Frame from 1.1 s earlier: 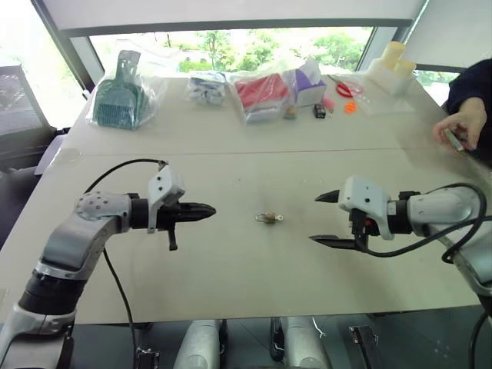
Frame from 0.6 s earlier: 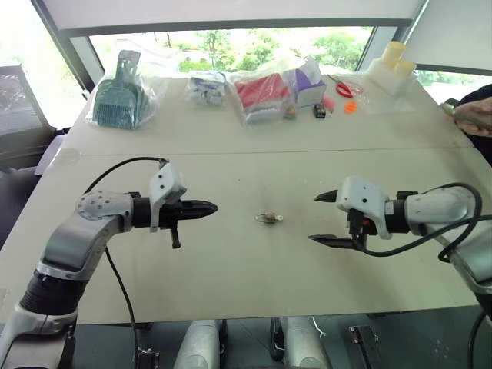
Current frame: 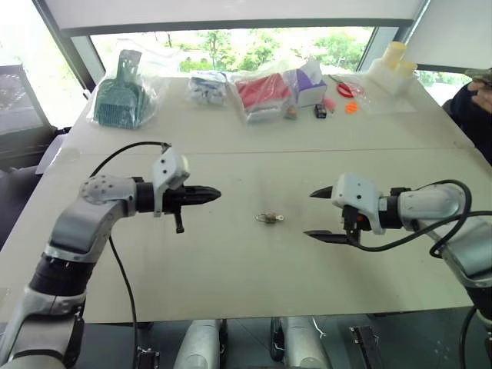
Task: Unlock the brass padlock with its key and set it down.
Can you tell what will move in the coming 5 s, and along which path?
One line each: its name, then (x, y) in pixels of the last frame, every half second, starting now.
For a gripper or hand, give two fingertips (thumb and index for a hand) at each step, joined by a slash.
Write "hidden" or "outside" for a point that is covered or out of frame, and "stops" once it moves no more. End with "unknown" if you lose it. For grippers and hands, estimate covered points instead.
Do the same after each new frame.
brass padlock: (268, 218) (268, 218) (268, 218) (267, 216) (261, 203) (255, 186) (255, 184) (254, 182) (252, 177) stops
small silver key: (279, 218) (279, 218) (279, 218) (278, 216) (273, 204) (267, 188) (267, 185) (267, 184) (265, 179) (264, 177) (262, 177)
smartphone: (480, 75) (488, 66) hidden hidden hidden (488, 78) (489, 79) (488, 80) (485, 81) stops
left gripper: (221, 193)/(221, 195) (258, 194)/(260, 227) (269, 204)/(271, 234) (272, 208)/(274, 225) (267, 199)/(269, 208) (260, 182)/(262, 192) (261, 179)/(261, 190) (261, 177)/(261, 189) (258, 173)/(260, 185) (257, 171)/(258, 184) (255, 171)/(256, 183)
right gripper: (309, 196)/(303, 232) (311, 199)/(304, 235) (315, 201)/(305, 237) (313, 197)/(303, 233) (294, 180)/(287, 216) (269, 167)/(266, 195) (264, 183)/(265, 186) (263, 174)/(263, 189) (258, 160)/(259, 186) (254, 164)/(257, 181) (254, 170)/(257, 179)
human hand: (469, 87)/(474, 98) (479, 80)/(483, 90) (483, 86)/(483, 103) outside outside (483, 95)/(489, 86) (485, 96)/(487, 96) (484, 96)/(482, 107) (478, 94)/(477, 104) stops

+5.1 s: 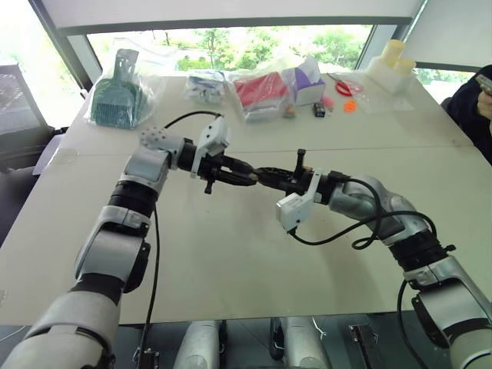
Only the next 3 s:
brass padlock: (249, 175) (245, 177) (248, 177) (249, 177) (250, 176) (256, 183) (264, 194)
small silver key: (261, 177) (258, 177) (262, 177) (262, 177) (262, 176) (267, 183) (274, 194)
left gripper: (254, 171)/(256, 183) (255, 160)/(254, 187) (247, 161)/(247, 169) (242, 181)/(242, 183) (242, 178)/(242, 181) (233, 181)/(233, 183) (226, 185)/(226, 188)
right gripper: (254, 171)/(257, 178) (250, 171)/(254, 179) (253, 171)/(257, 179) (254, 170)/(258, 179) (254, 170)/(258, 178) (260, 178)/(262, 186) (268, 189)/(270, 197)

